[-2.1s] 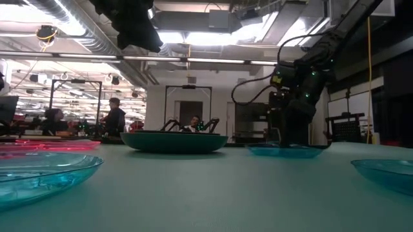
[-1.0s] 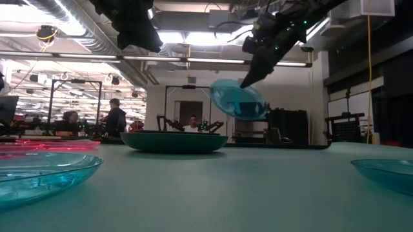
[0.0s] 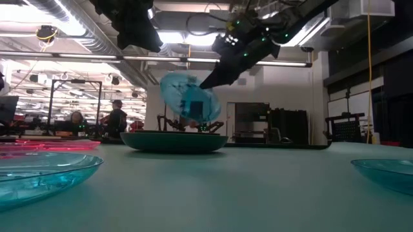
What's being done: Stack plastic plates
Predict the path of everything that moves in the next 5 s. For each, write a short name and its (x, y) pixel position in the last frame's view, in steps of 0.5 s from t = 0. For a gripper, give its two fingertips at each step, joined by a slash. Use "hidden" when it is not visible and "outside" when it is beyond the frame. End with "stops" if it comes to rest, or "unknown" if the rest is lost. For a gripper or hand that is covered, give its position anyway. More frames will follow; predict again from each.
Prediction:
translucent blue plastic plate: (190, 98) (189, 105) (188, 112) (187, 119) hidden hidden hidden hidden hidden hidden hidden
robot's left gripper: (160, 51)/(161, 46) (160, 51)/(161, 46) (160, 51)/(161, 46) (160, 51)/(161, 46) (159, 51)/(161, 46) (158, 56)/(160, 51) (138, 79)/(140, 76) (117, 90)/(120, 89) (108, 116)/(111, 115) (97, 129)/(97, 128) (96, 133)/(94, 132)
robot's right gripper: (201, 87)/(201, 87) (198, 107)/(198, 107) (199, 110)/(199, 110) (199, 110)/(199, 110) (199, 109)/(200, 110) (199, 108)/(201, 109) (210, 80)/(211, 81) (211, 71)/(210, 72) (210, 65)/(207, 66) (213, 68)/(210, 68) (214, 68)/(211, 69)

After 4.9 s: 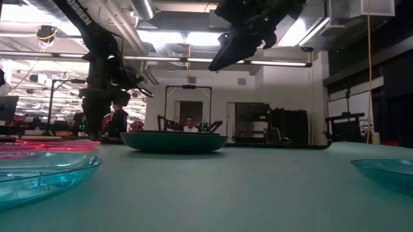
translucent pink plastic plate: (60, 144) (61, 144) (63, 145) (63, 145) (63, 145) (64, 145) (65, 145) (65, 145) (67, 145) (67, 145) (71, 144)
robot's left gripper: (96, 133)/(94, 132) (88, 141)/(83, 140) (92, 142)/(87, 142) (96, 138)/(92, 138) (95, 138)/(92, 138) (97, 140)/(93, 140) (99, 140)/(96, 141) (102, 143)/(98, 144) (103, 143)/(100, 144) (104, 144)/(99, 144) (100, 144)/(99, 144)

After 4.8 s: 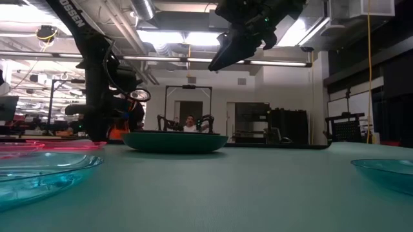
translucent pink plastic plate: (67, 145) (76, 142) (77, 145) (74, 145) (83, 135) (98, 111) (131, 94) (172, 90) (179, 117) (176, 126) (175, 128)
robot's left gripper: (101, 144)/(98, 144) (100, 144)/(100, 144) (99, 140)/(99, 140) (97, 140)/(97, 140) (110, 123)/(110, 123) (120, 96)/(120, 96) (141, 86)/(141, 86) (169, 79)/(169, 79) (165, 116)/(165, 116) (157, 124)/(157, 124) (158, 126)/(158, 126)
robot's right gripper: (214, 69)/(211, 69) (214, 69)/(211, 69) (216, 58)/(213, 58) (230, 43)/(227, 44) (237, 50)/(234, 50) stops

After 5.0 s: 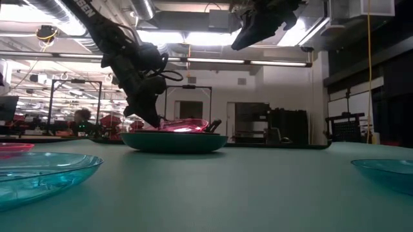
robot's left gripper: (158, 126)/(158, 126) (158, 126)/(158, 126) (157, 126)/(159, 125) (157, 125)/(159, 123) (164, 96)/(165, 93) (167, 75)/(167, 70) (167, 73)/(165, 68) (166, 70)/(164, 65) (164, 67)/(162, 62) stops
robot's right gripper: (236, 49)/(233, 49) (236, 49)/(233, 49) (236, 49)/(233, 49) (236, 49)/(234, 49) (236, 49)/(234, 49) (236, 45)/(233, 46) (254, 28)/(247, 31) (326, 75)/(312, 78) (409, 116)/(384, 120) outside/(396, 144) outside/(400, 159)

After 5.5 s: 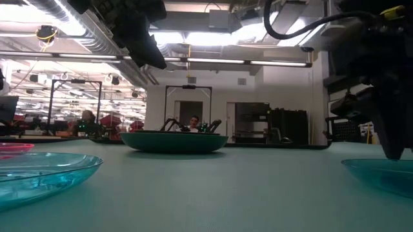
translucent blue plastic plate: (389, 176) (389, 176) (389, 167) (391, 155) (391, 154) (383, 148) (352, 142) (266, 110) (221, 82) (196, 77) (189, 90)
robot's left gripper: (165, 66)/(162, 61) (166, 66)/(163, 60) (166, 65)/(164, 60) (166, 65)/(164, 60) (166, 65)/(164, 60) (166, 65)/(164, 60) (166, 65)/(164, 60) (157, 58)/(154, 53) (145, 46)/(142, 40) (145, 41)/(141, 35) (145, 41)/(142, 35)
robot's right gripper: outside/(399, 157) outside/(393, 167) outside/(399, 177) (406, 177)/(404, 177) (396, 172)/(396, 172) (363, 141)/(363, 141) (304, 115)/(304, 115) (245, 82)/(245, 82) (214, 56)/(214, 56) (208, 61)/(208, 61) (202, 80)/(202, 80)

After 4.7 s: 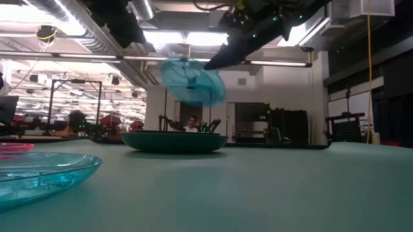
translucent blue plastic plate: (192, 82) (187, 96) (181, 110) (177, 118) (178, 119) (178, 123) (178, 124) hidden hidden hidden hidden
robot's left gripper: (145, 41)/(142, 35) (146, 41)/(142, 34) (146, 41)/(142, 35) (146, 41)/(142, 35) (146, 41)/(142, 35) (146, 41)/(142, 35) (145, 42)/(141, 36) (145, 42)/(141, 36) (132, 53)/(129, 47) (103, 74)/(100, 69) (81, 88)/(76, 85)
robot's right gripper: (205, 67)/(205, 67) (195, 86)/(195, 86) (189, 105)/(189, 105) (190, 107)/(190, 107) (190, 107)/(190, 107) (190, 107)/(191, 107) (190, 107)/(191, 107) (188, 100)/(189, 100) (193, 90)/(193, 90) stops

